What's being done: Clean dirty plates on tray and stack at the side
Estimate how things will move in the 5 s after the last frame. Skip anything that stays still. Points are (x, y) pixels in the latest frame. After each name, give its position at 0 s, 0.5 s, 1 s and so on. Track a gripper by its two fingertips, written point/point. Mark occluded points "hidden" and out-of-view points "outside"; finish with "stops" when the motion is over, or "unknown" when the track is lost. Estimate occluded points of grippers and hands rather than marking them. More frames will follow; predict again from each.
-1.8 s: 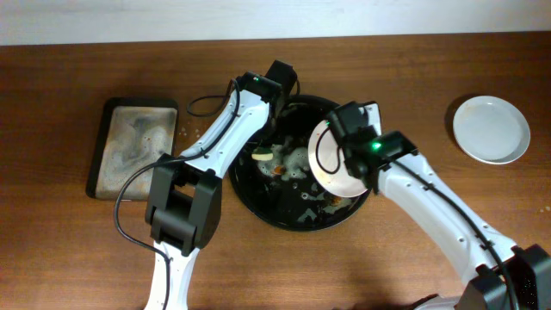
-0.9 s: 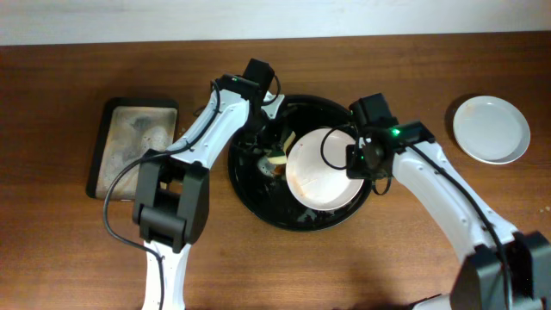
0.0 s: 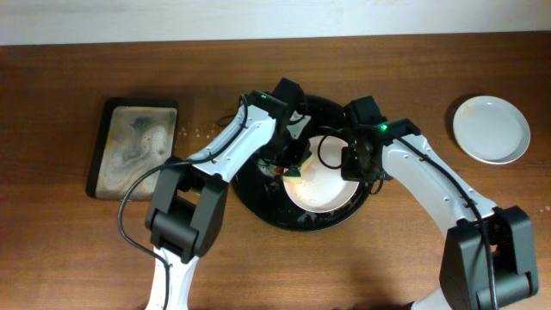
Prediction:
pale pink plate: (322, 173) (322, 173) (322, 174) (322, 175) (337, 163) (352, 136) (356, 132) (351, 128) (349, 128) (381, 127) (500, 121)
green and yellow sponge: (298, 168) (297, 169) (285, 166) (273, 162) (261, 154) stops
robot's left gripper: (299, 168)/(299, 168) (296, 164)/(296, 164) (280, 162)/(280, 162) (266, 159)/(266, 159) (259, 145)/(259, 145) (264, 144)/(264, 144) stops
robot's right gripper: (359, 174)/(359, 174) (359, 174)/(359, 174) (358, 174)/(358, 174) (358, 174)/(358, 174) (379, 141)/(379, 141) (390, 122)/(391, 122) (395, 113)/(395, 113) (386, 112)/(386, 112) (383, 115)/(383, 115) (424, 129)/(425, 129) (529, 148)/(529, 148)

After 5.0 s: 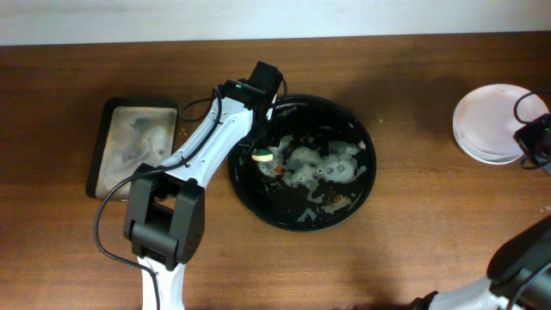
pale pink plate: (500, 121) (492, 128) (492, 128) hidden (492, 128) stops
green and yellow sponge: (263, 152) (263, 152) (250, 148) (183, 136) (140, 158) stops
robot's left gripper: (264, 144)/(264, 144) (265, 144)/(265, 144) (266, 145)/(266, 145) (168, 121)/(169, 121) (124, 157)/(145, 155) (115, 126)/(151, 122) (126, 135)/(179, 136) stops
robot's right gripper: (529, 148)/(529, 148) (511, 143)/(522, 159) (517, 107)/(531, 124) (361, 137)/(383, 139) (337, 147)/(359, 146) (336, 134)/(361, 131) (335, 137)/(378, 128) (360, 161)/(407, 149) (403, 193)/(455, 185) (393, 196)/(442, 191) (389, 192)/(435, 187)

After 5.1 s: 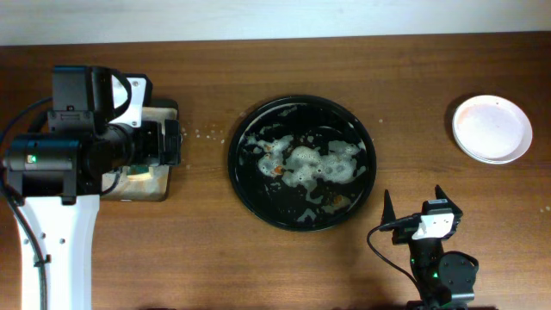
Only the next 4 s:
robot's left gripper: (126, 136)/(179, 137) (126, 136)/(179, 137) (80, 132)/(146, 131) (84, 200)/(145, 192) (108, 202)/(161, 195) (122, 198)/(172, 193) stops

